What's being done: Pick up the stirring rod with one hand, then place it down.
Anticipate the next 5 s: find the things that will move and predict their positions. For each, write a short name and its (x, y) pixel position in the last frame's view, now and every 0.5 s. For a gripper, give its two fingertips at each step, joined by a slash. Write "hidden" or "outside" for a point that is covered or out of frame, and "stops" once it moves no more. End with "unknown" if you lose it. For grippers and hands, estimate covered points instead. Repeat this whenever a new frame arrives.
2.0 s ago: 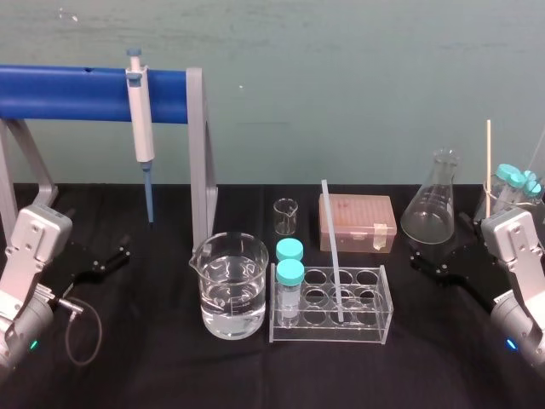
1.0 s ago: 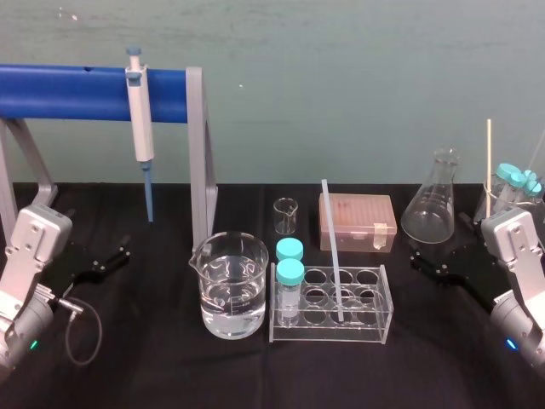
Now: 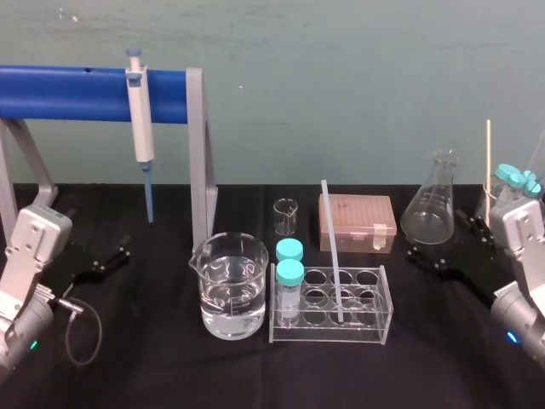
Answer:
translucent white stirring rod: (332, 251) (332, 251) (332, 251) (332, 251) (333, 250) (333, 250) (334, 250) (335, 246) (336, 221) (360, 164) (382, 122)
robot's right gripper: (406, 238)/(452, 215) (355, 195)/(393, 181) (312, 209)/(347, 197) (302, 220)/(338, 208) (303, 220)/(336, 209) (311, 216)/(328, 210) (320, 215)/(324, 214) (320, 215)/(323, 213) (320, 196)/(324, 193) (353, 126)/(356, 124) (376, 88)/(380, 85)

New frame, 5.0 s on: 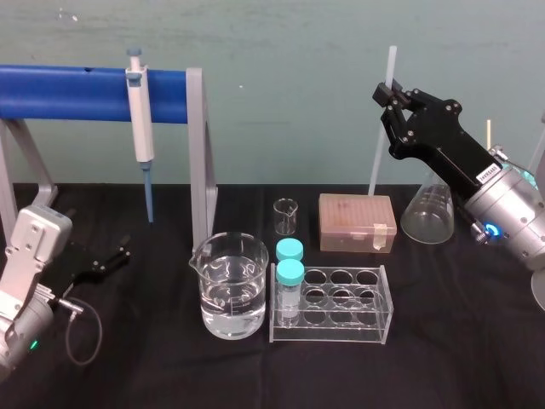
translucent white stirring rod: (382, 122) (381, 126) (381, 130) (380, 130) (379, 132) (379, 133) (376, 139) (357, 178) (346, 206) (342, 222) (341, 238)
robot's right gripper: (376, 88)/(380, 85) (374, 93)/(378, 90) (373, 96)/(378, 93) (373, 97)/(377, 95) (371, 99)/(375, 96) (371, 99)/(375, 97) (368, 106)/(373, 104) (350, 149)/(353, 146) (336, 177)/(339, 174) (332, 194)/(335, 191) (331, 208)/(333, 206)

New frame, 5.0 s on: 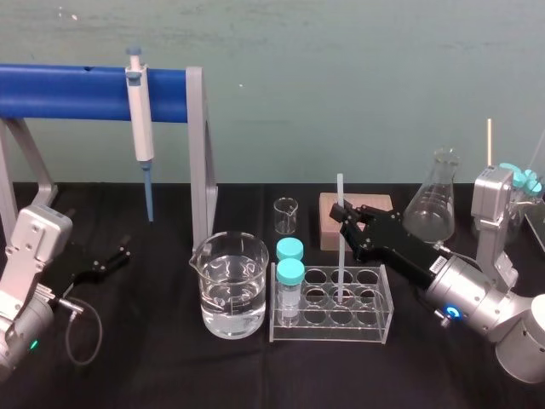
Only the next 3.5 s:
translucent white stirring rod: (341, 238) (340, 247) (338, 249) (330, 252) stops
robot's right gripper: (331, 208)/(333, 206) (329, 218)/(332, 216) (327, 218)/(333, 214) (318, 222)/(337, 208) (320, 217)/(354, 194) (396, 222)/(444, 213) stops

